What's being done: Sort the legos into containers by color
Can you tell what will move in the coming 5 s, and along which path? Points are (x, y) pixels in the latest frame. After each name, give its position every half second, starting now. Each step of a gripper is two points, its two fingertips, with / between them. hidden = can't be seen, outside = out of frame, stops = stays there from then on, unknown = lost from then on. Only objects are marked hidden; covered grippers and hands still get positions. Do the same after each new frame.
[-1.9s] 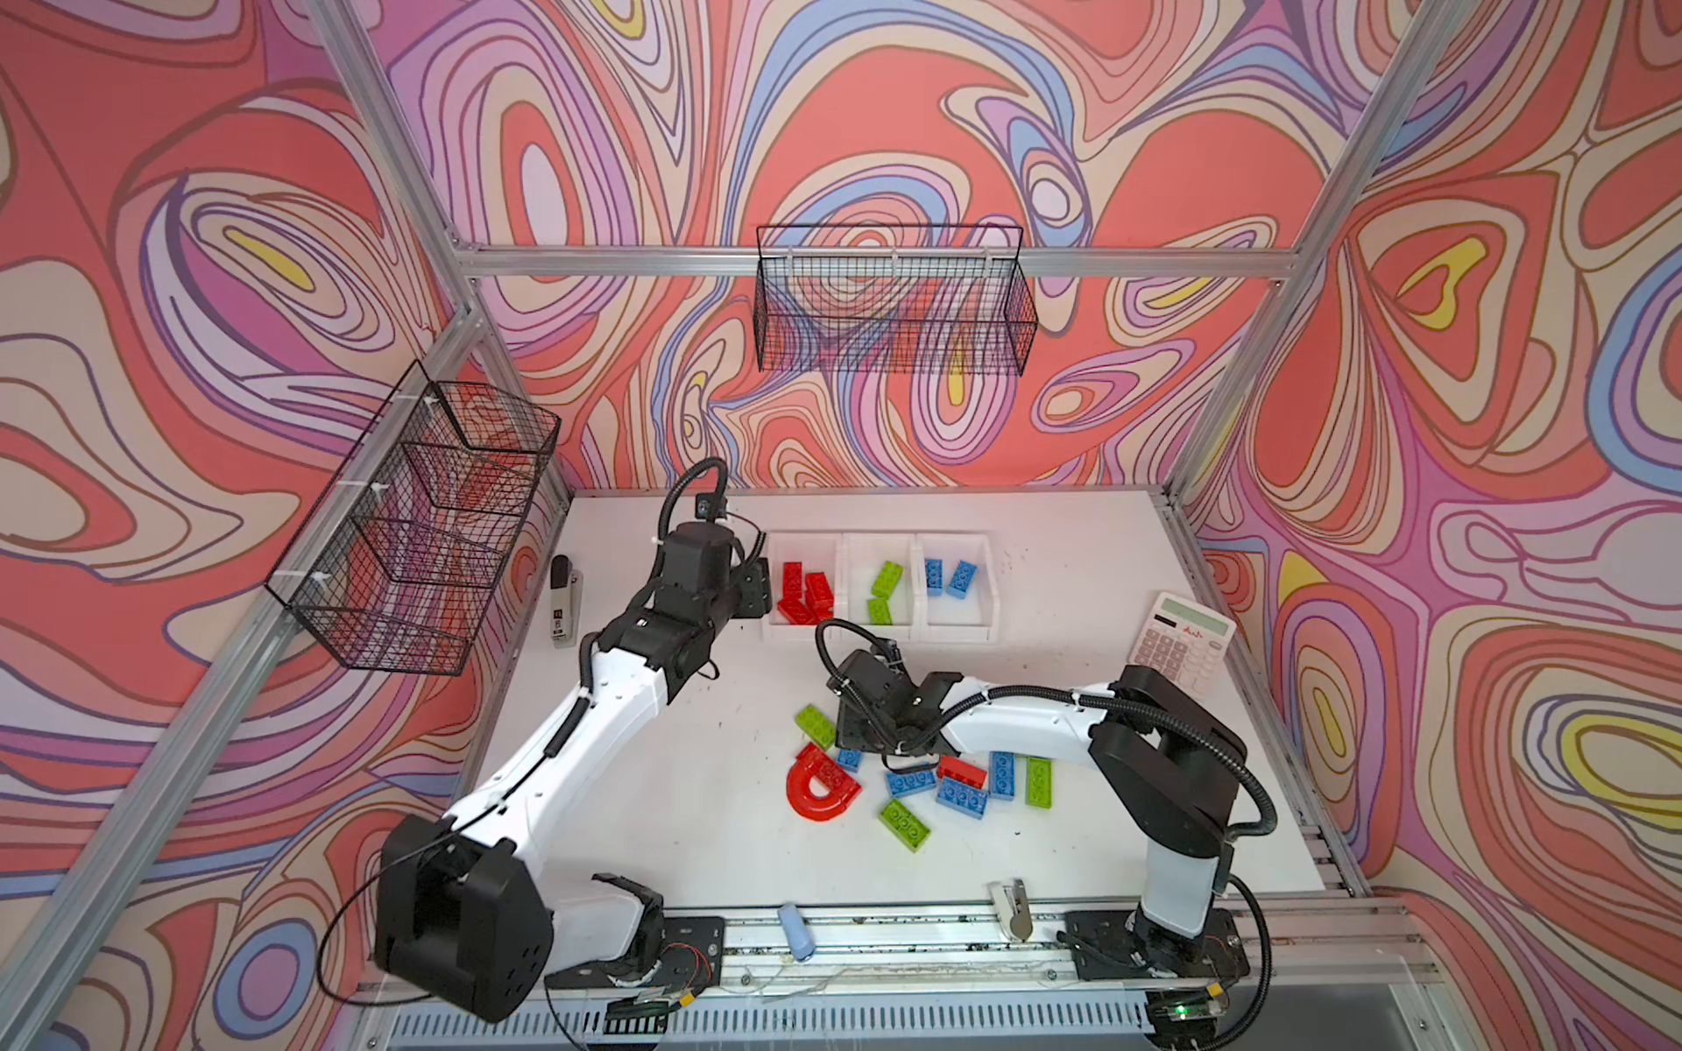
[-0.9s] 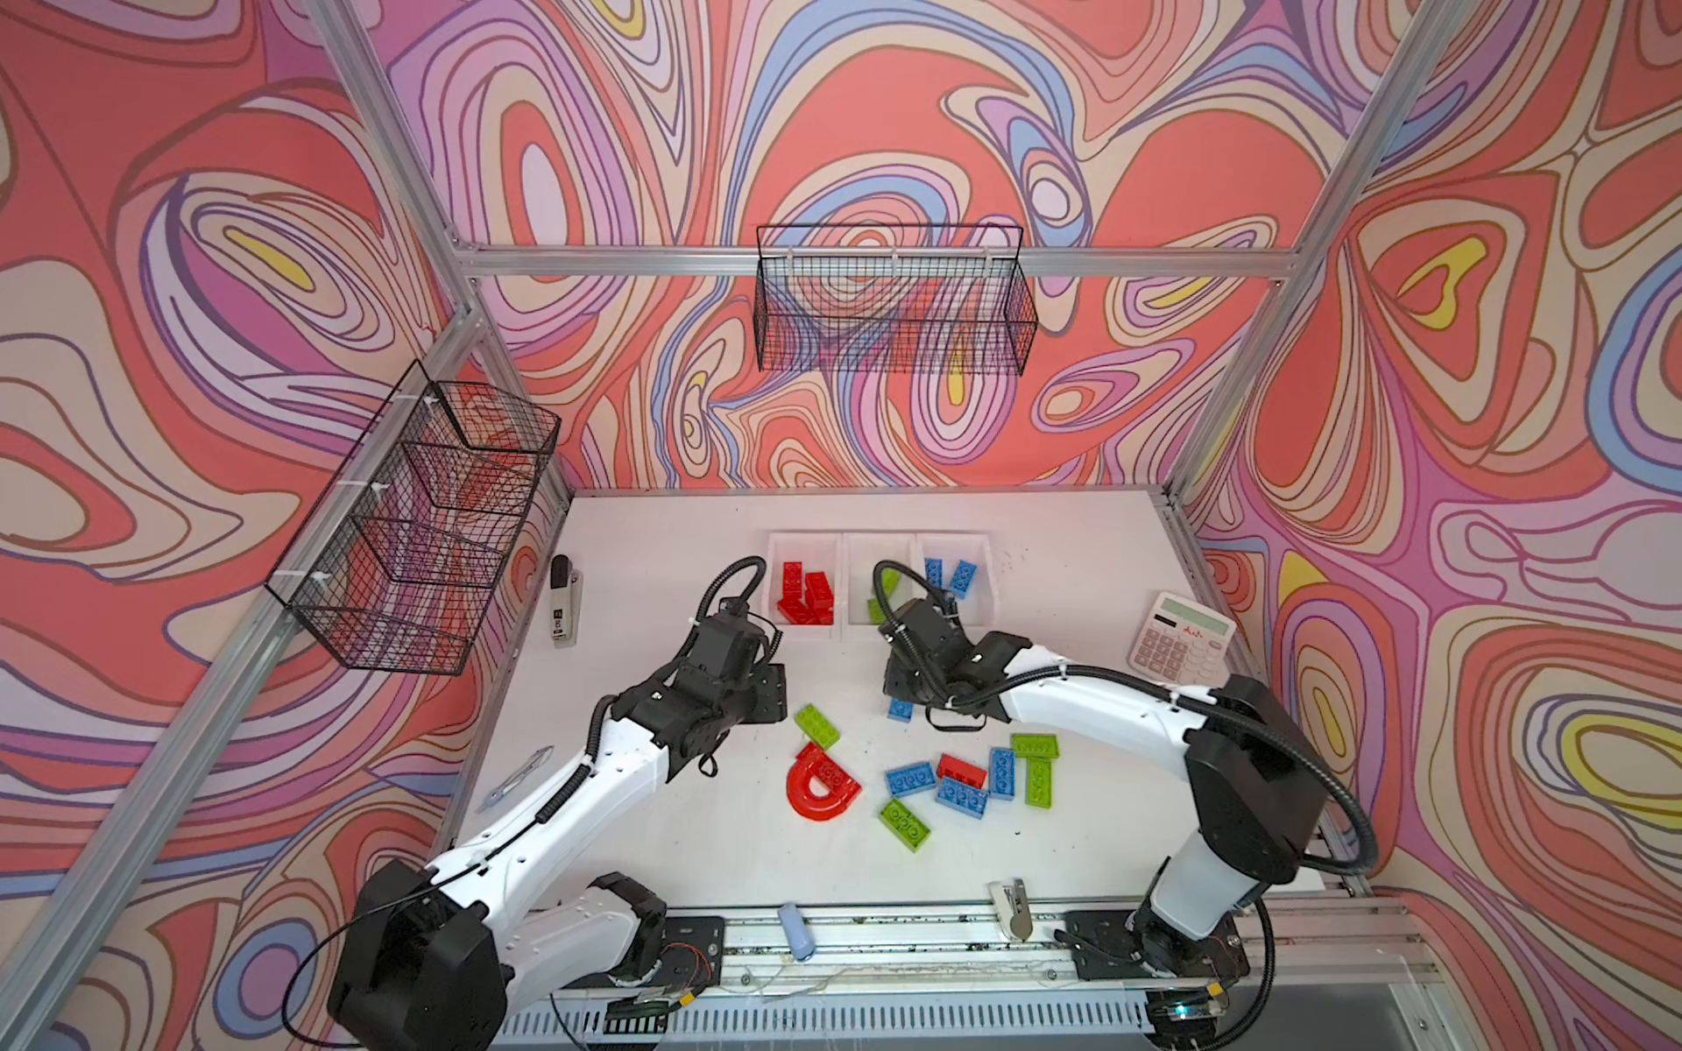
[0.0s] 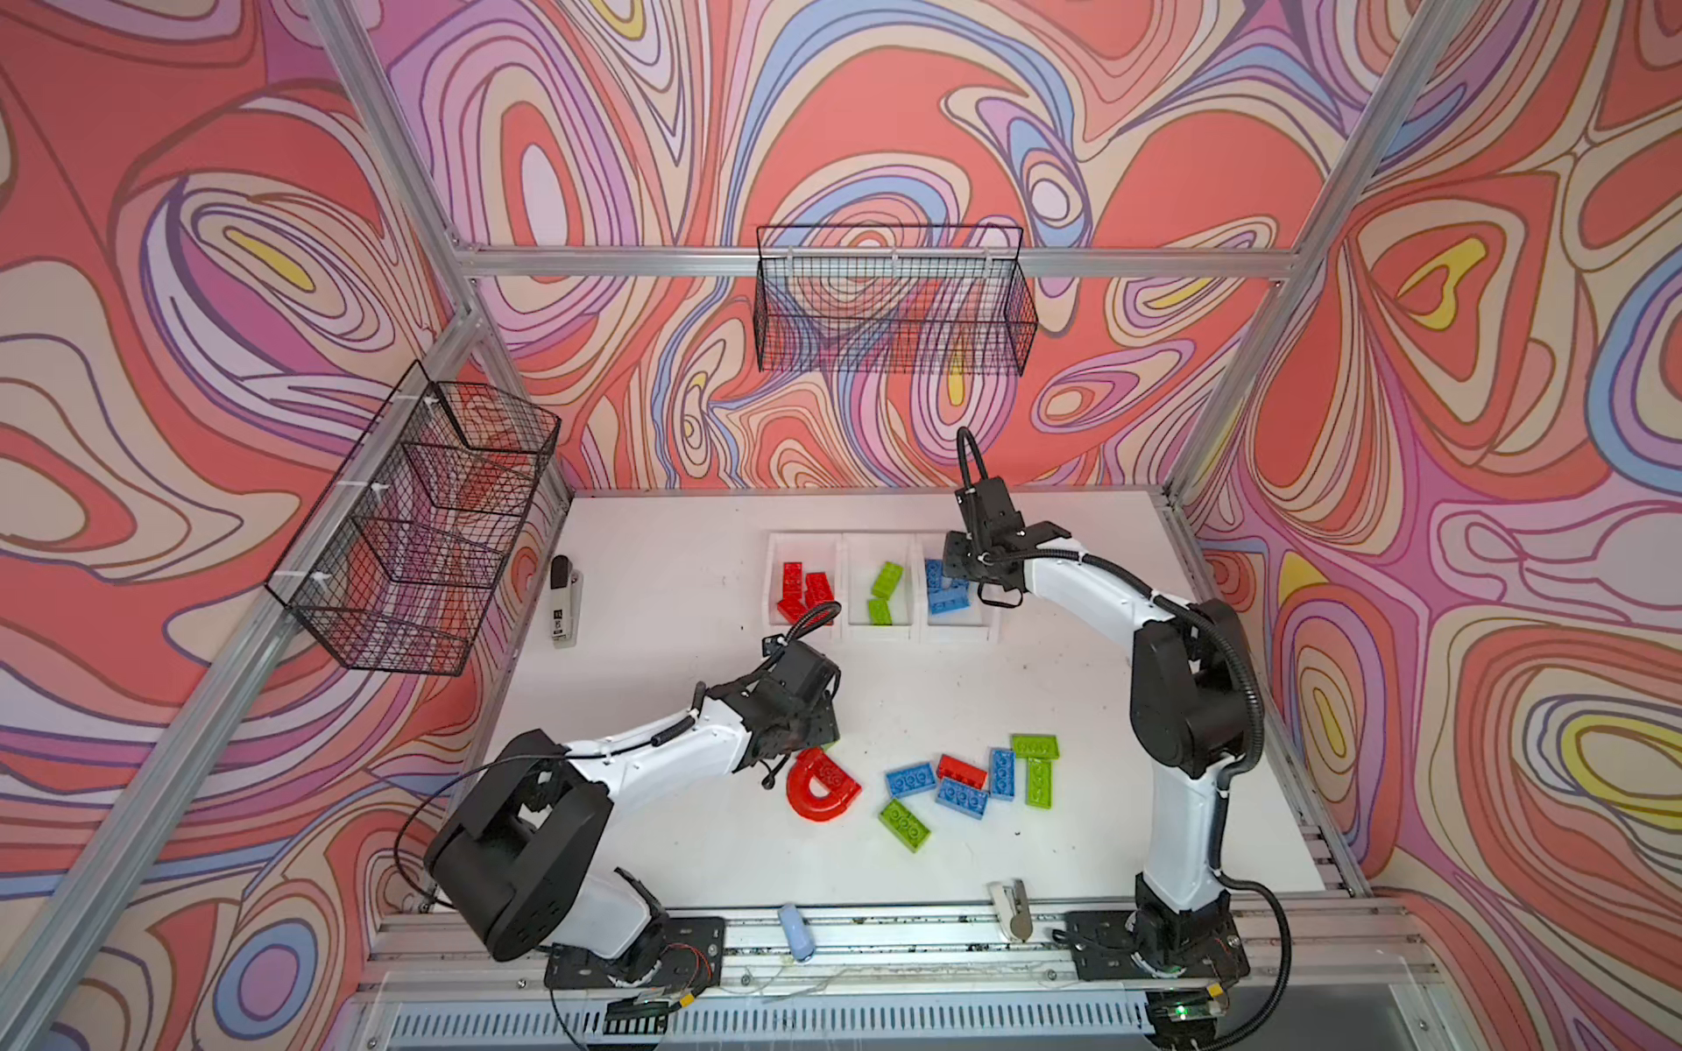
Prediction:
green lego brick: hidden (820, 733) (823, 736) (836, 696) hidden (888, 604) stops
robot's left gripper: (788, 728)/(828, 718) (802, 720)/(842, 710) (819, 718)/(842, 714) (834, 686)/(852, 685) (870, 581)/(889, 582) (868, 558)/(904, 561) (805, 542)/(849, 544) (748, 623)/(793, 623) (744, 631)/(789, 628) stops
robot's right gripper: (948, 557)/(979, 561) (986, 562)/(1019, 569) (1014, 595)/(1047, 603) (1025, 600)/(1057, 608) (1017, 656)/(1050, 662) (999, 684)/(1031, 688) (952, 739)/(984, 733) (945, 765)/(976, 753) (945, 769)/(972, 757) (944, 768)/(963, 759) (955, 747)/(964, 744)

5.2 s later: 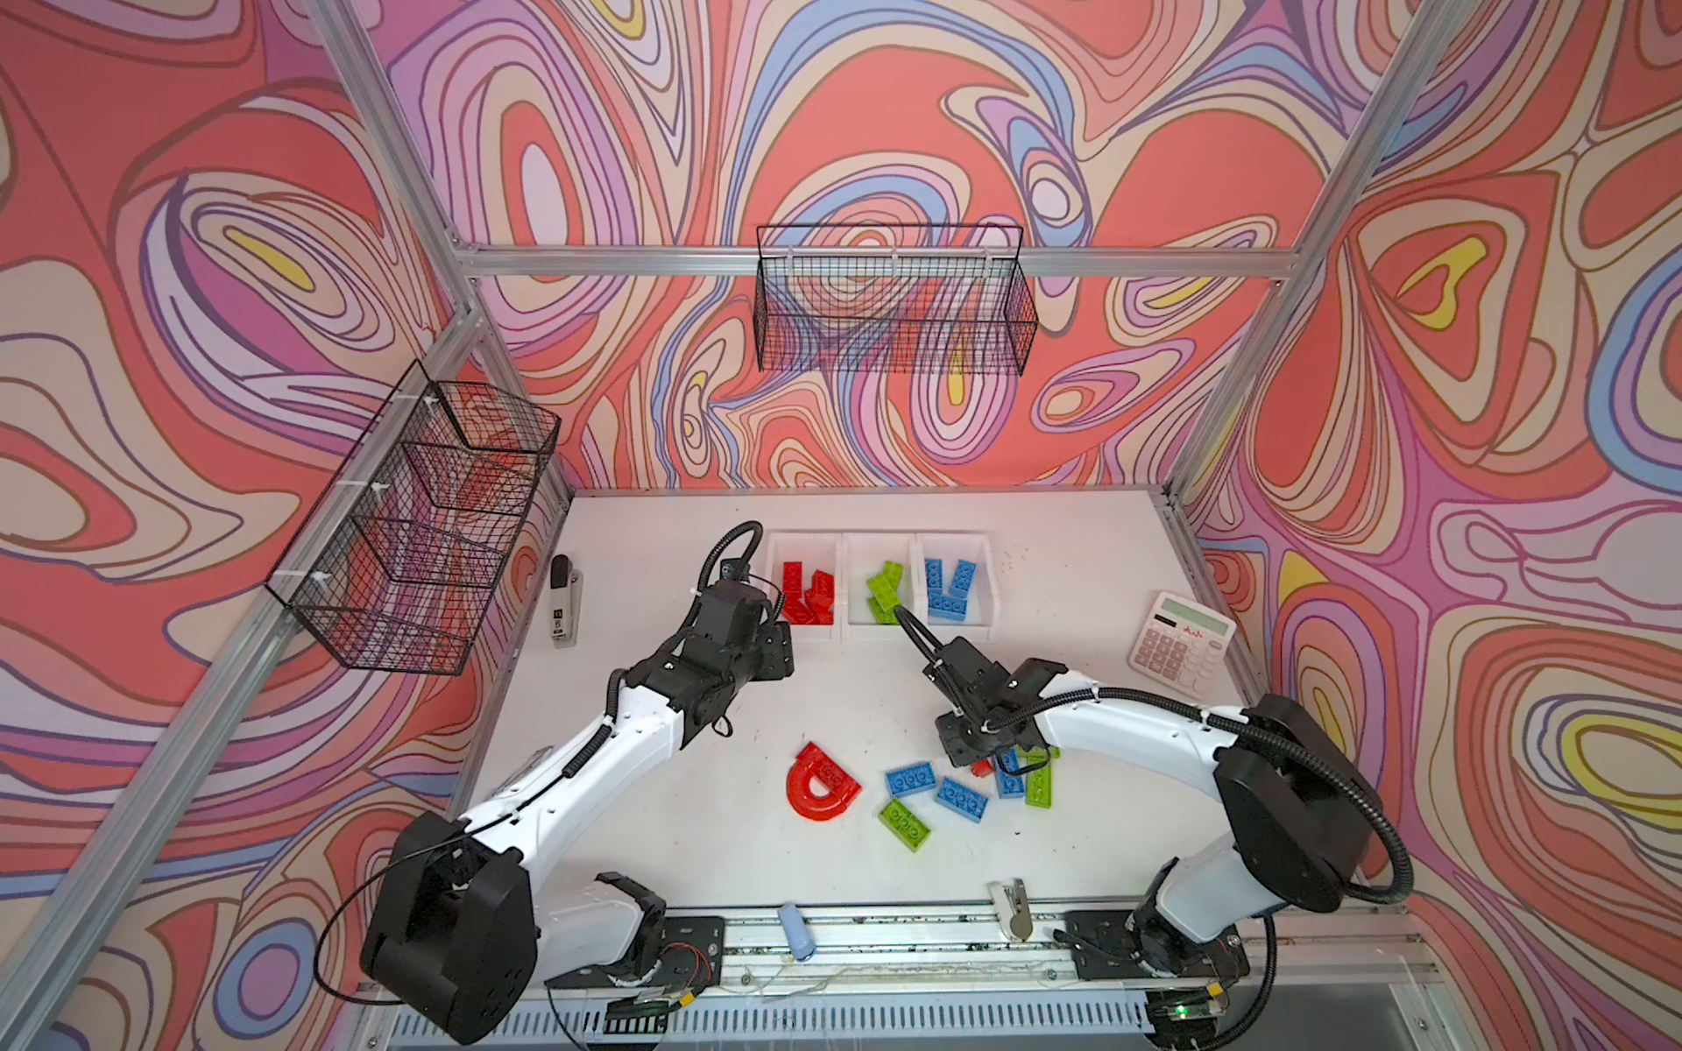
red lego brick: (980, 762) (893, 652) (815, 602) stops
robot's left gripper: (743, 638)/(787, 636) (723, 647)/(769, 646) (722, 687)/(765, 687) (789, 703)/(832, 721) (913, 739)/(940, 784) (921, 755)/(940, 804) (907, 753)/(925, 795) (907, 767)/(915, 786) (925, 689)/(935, 706) (965, 570)/(979, 582) (964, 552)/(983, 567)
robot's right gripper: (959, 741)/(968, 738) (876, 624)/(884, 622) (780, 566)/(802, 563) (863, 534)/(895, 534) (1006, 578)/(1042, 585) (1026, 599)/(1063, 606) (1022, 605)/(1058, 612) (1020, 605)/(1055, 612) (1022, 634)/(1056, 641) (1031, 666)/(1065, 676) (1039, 691)/(1073, 706)

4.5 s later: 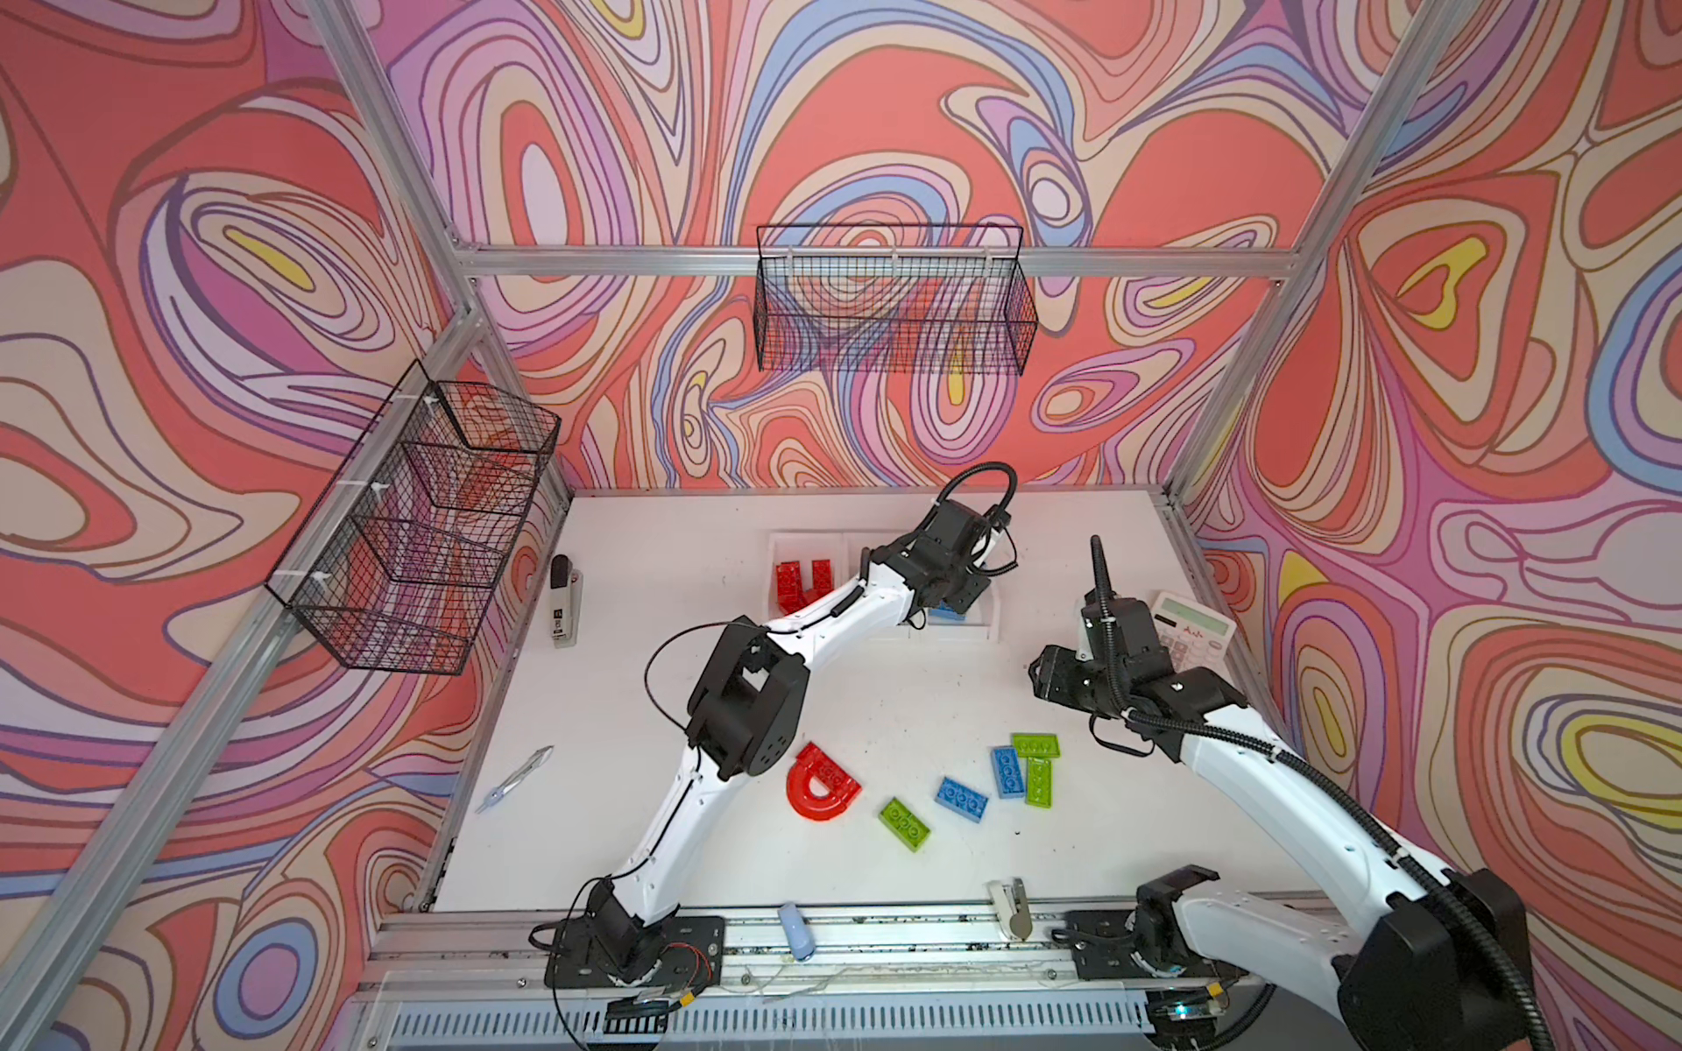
green lego brick: (1035, 744) (1035, 744) (1035, 744) (1035, 744) (1031, 741) (1021, 734) (1016, 730) (1019, 735) hidden hidden (891, 580)
robot's left gripper: (964, 567)/(978, 579) (962, 551)/(984, 568) (934, 531)/(977, 562) (816, 581)/(865, 601) (811, 585)/(860, 603) (794, 592)/(844, 610) (790, 603)/(839, 621) (791, 604)/(840, 622) (782, 620)/(831, 637) (765, 646)/(814, 658) (746, 720)/(795, 721)
robot's right gripper: (1032, 669)/(1066, 679) (1041, 694)/(1075, 709) (1045, 712)/(1083, 733) (1026, 724)/(1076, 749) (1019, 737)/(1061, 768) (997, 695)/(1034, 723) (1002, 702)/(1039, 720) (1000, 724)/(1038, 736) (1005, 722)/(1022, 727) (954, 615)/(971, 618) (888, 569)/(906, 570)

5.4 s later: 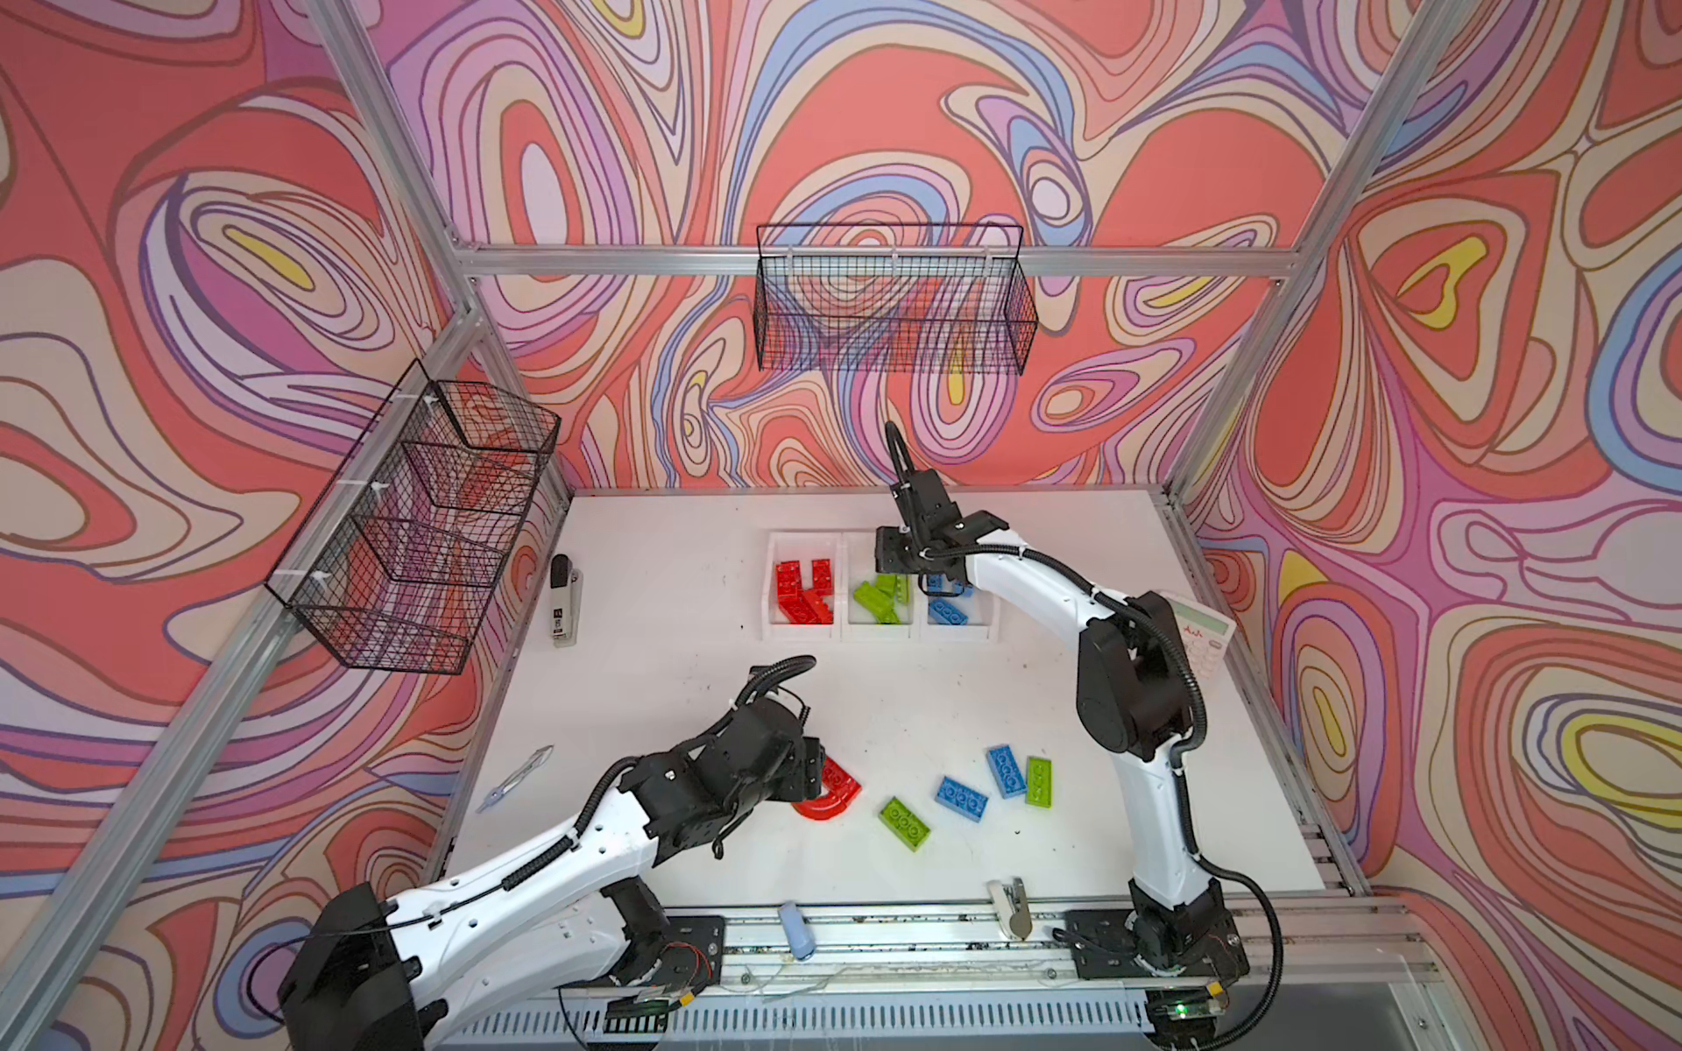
red arch lego piece: (823, 783) (823, 783) (823, 783) (832, 780) (835, 778) (823, 749) (804, 667) (811, 574) stops
robot's left gripper: (772, 752)/(822, 753) (792, 784)/(842, 778) (813, 779)/(859, 760) (827, 776)/(866, 753) (841, 766)/(875, 753) (837, 771)/(854, 770) (798, 640)/(817, 642) (828, 544)/(845, 546) (810, 537)/(844, 541) (786, 540)/(826, 545) (745, 652)/(786, 653)
robot's right gripper: (876, 553)/(909, 554) (922, 570)/(956, 572) (935, 592)/(969, 594) (943, 606)/(976, 609) (946, 611)/(978, 615) (949, 612)/(980, 616) (959, 621)/(991, 626) (978, 636)/(1010, 643) (984, 642)/(1017, 649) (973, 699)/(1012, 701) (933, 785)/(975, 771)

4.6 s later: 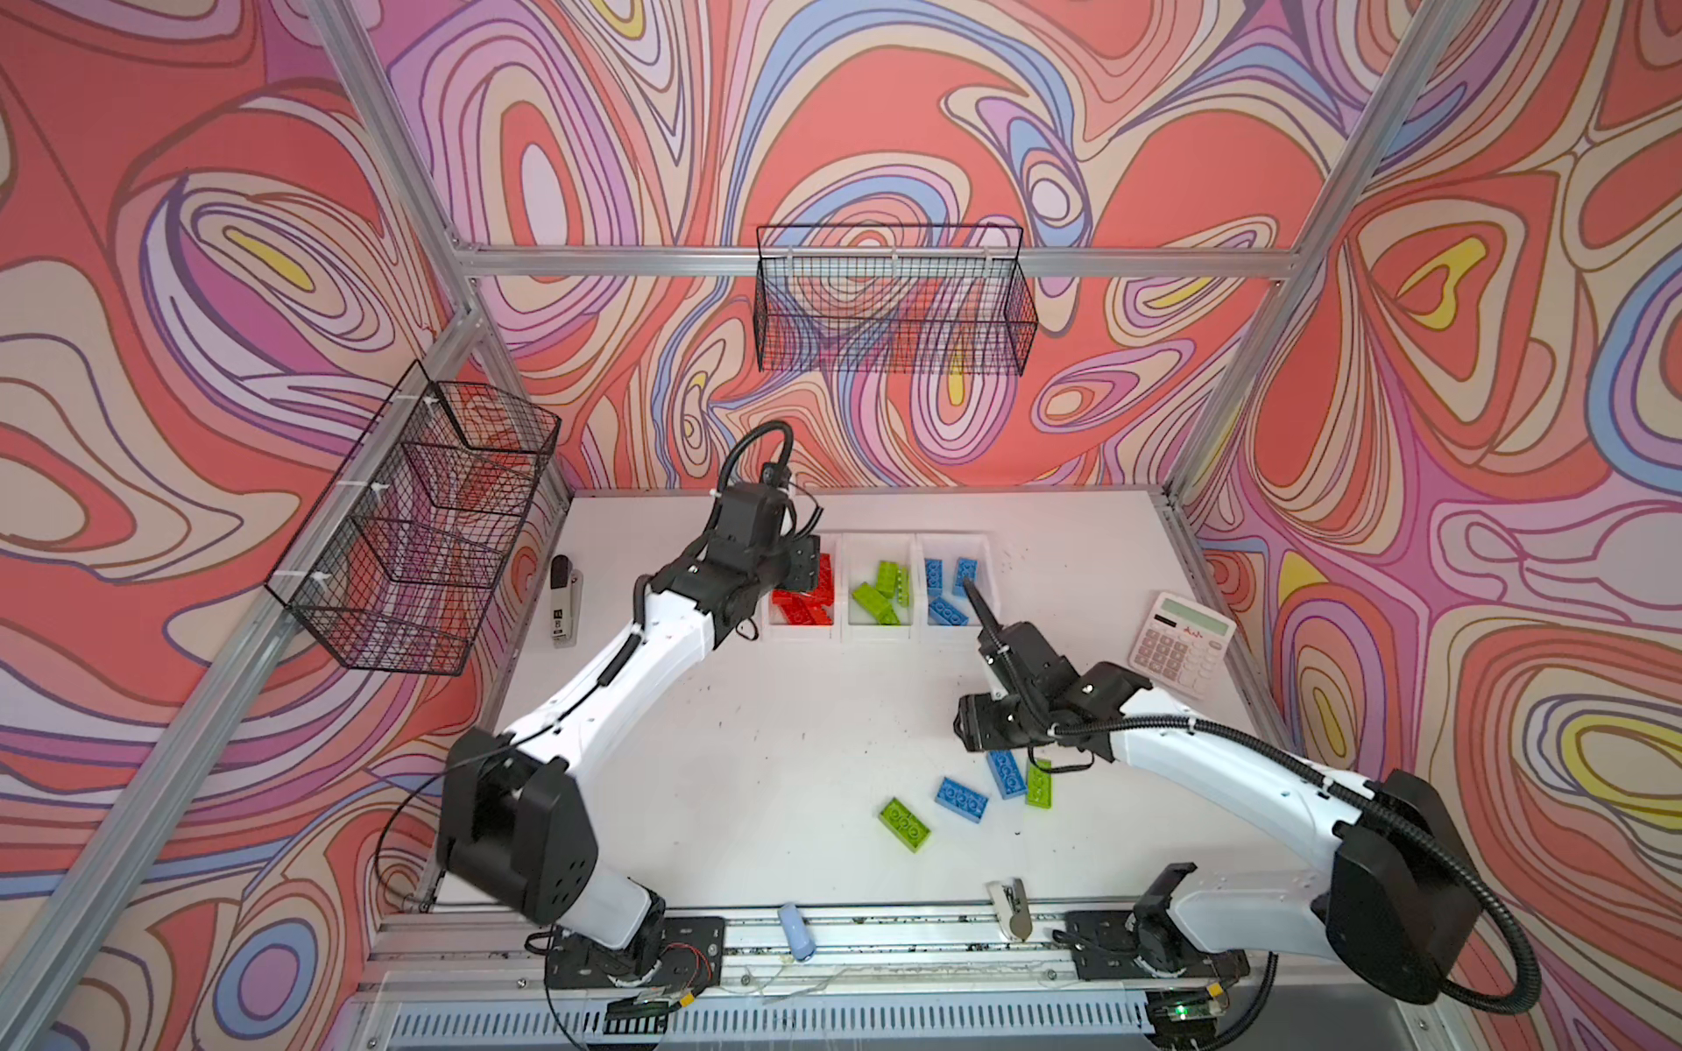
blue lego brick: (962, 796) (962, 796) (965, 797) (967, 776) (970, 754) (964, 599) (949, 586) stops
robot's left gripper: (774, 544)/(816, 549) (739, 658)/(781, 659) (738, 654)/(779, 653) (739, 654)/(779, 654) (741, 657)/(780, 657) (799, 706)/(835, 735) (850, 742)/(877, 793) (904, 783)/(910, 847) (921, 801)/(911, 863) (909, 813)/(901, 845) (906, 792)/(904, 814)
robot's right gripper: (956, 728)/(995, 725) (933, 793)/(975, 777) (941, 800)/(977, 784) (950, 802)/(969, 794) (951, 734)/(964, 732) (950, 571)/(961, 573) (930, 548)/(961, 553) (982, 560)/(1019, 566) (1001, 594)/(1041, 601) (1005, 597)/(1043, 604) (1015, 621)/(1052, 628)

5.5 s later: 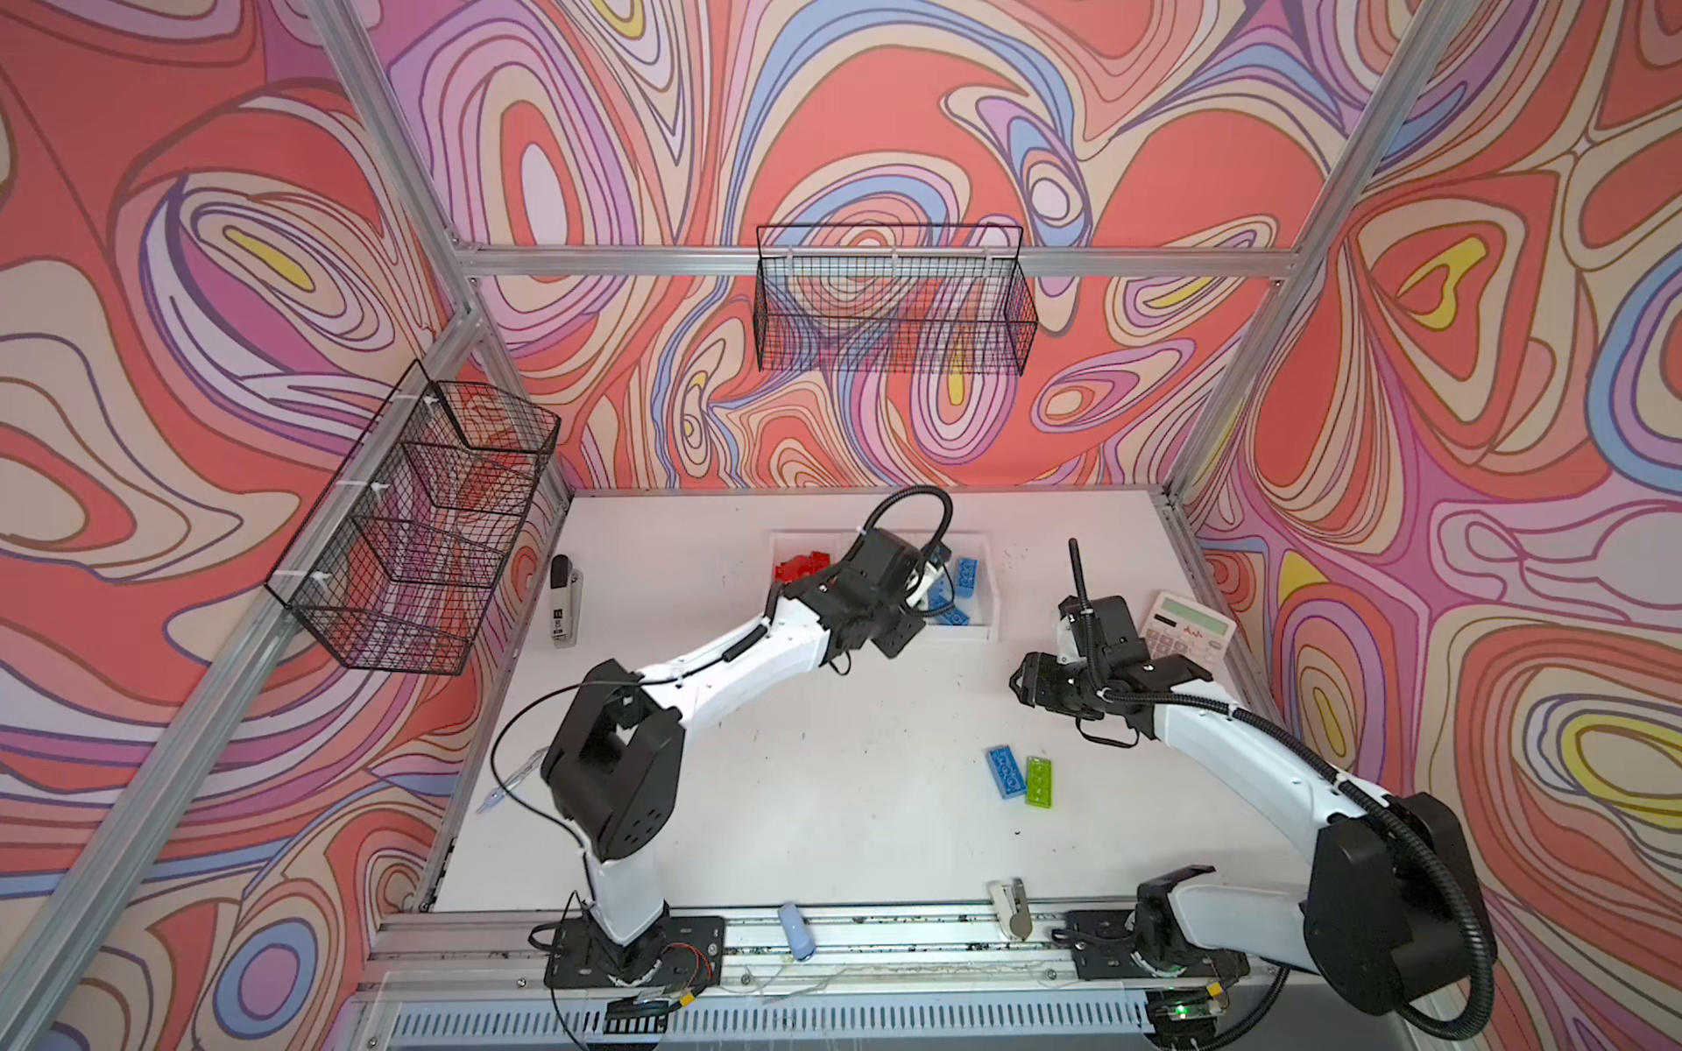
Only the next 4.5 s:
blue lego brick: (1007, 772) (1007, 772) (1007, 772) (1007, 772) (1007, 772) (998, 748) (973, 642) (967, 611) stops
robot's left gripper: (898, 606)/(912, 620) (861, 562)/(877, 568) (847, 547)/(900, 566) (800, 566)/(862, 581) (775, 596)/(839, 612) (751, 595)/(819, 607) (734, 603)/(804, 612) (731, 617)/(797, 632) (766, 630)/(826, 652) (951, 708)/(1000, 742)
robot's right gripper: (1012, 682)/(1045, 691) (1016, 692)/(1049, 702) (1011, 707)/(1047, 717) (980, 747)/(1020, 751) (980, 762)/(1011, 762) (988, 757)/(1006, 758) (962, 615)/(979, 617) (953, 593)/(983, 595) (986, 589)/(1021, 593) (1105, 623)/(1141, 642)

